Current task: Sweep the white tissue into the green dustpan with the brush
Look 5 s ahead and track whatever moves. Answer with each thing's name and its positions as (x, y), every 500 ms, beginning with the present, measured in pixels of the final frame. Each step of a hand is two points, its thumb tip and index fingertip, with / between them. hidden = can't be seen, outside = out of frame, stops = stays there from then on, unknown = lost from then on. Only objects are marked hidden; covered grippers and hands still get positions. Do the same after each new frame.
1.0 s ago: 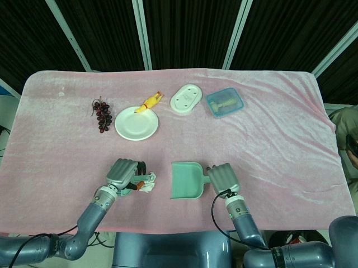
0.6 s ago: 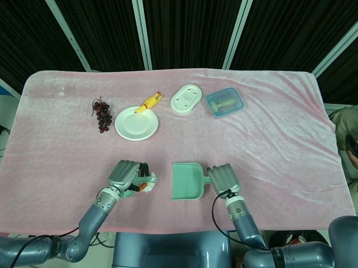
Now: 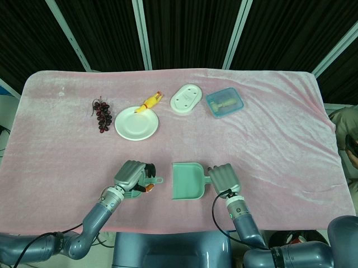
green hand brush: (138, 183) (156, 183) (182, 176) (177, 176) (172, 182) (190, 180) (188, 173) (165, 164) (128, 167) (115, 169) (119, 170)
crumpled white tissue: (148, 183) hidden hidden (168, 184) hidden hidden (192, 184) (192, 183) (192, 183) (193, 184) (196, 183)
left robot hand: (153, 185)/(154, 177) (171, 185)/(171, 177) (196, 178)/(196, 170) (191, 178)/(191, 170) (187, 184)/(188, 176) (206, 183)/(206, 175) (203, 176)/(203, 168) (179, 167)/(179, 158) (142, 170)/(143, 162) (130, 171)/(130, 162) (129, 167)/(131, 155)

